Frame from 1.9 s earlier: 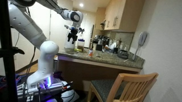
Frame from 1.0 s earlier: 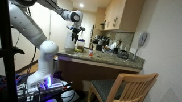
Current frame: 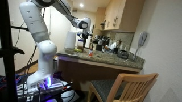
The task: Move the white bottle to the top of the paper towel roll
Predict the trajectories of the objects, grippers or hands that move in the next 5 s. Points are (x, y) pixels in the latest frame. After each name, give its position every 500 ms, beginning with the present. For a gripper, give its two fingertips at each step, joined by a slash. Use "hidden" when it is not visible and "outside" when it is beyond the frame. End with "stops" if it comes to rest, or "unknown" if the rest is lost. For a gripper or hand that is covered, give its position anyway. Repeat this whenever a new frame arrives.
black robot gripper: (84, 48)/(84, 46) (85, 47)/(86, 45) (86, 48)/(87, 46) (87, 50)/(89, 48) (88, 51)/(90, 49) (88, 52)/(90, 50) (87, 52)/(90, 50) (87, 52)/(90, 50) (87, 50)/(89, 48) (90, 49)/(91, 47) (90, 49)/(91, 48)

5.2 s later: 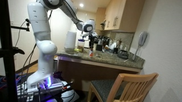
white bottle with orange label: (91, 53) (91, 53) (91, 53) (91, 53) (91, 53) (91, 53) (91, 52) (90, 42) (85, 30) (81, 24) (77, 21)
black robot gripper: (91, 50)/(92, 48) (90, 51)/(92, 49) (90, 52)/(92, 50) (89, 53)/(92, 51) (89, 53)/(92, 51) (89, 54)/(92, 52) (90, 52)/(92, 51) (89, 42)/(90, 41) (85, 30)/(86, 29) (80, 25)/(82, 24) (76, 22)/(79, 21)

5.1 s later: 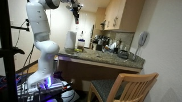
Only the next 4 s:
white bottle with orange label: (77, 21) (75, 21) (73, 20) (74, 23) (74, 26) (74, 27) (74, 28) stops
black robot gripper: (76, 21)/(78, 21) (74, 21)/(77, 20) (71, 21)/(74, 20) (72, 23)/(75, 23) (73, 26)/(76, 26) (72, 27)/(75, 27) (73, 28)/(75, 28) (72, 27)/(76, 27) (72, 25)/(77, 26)

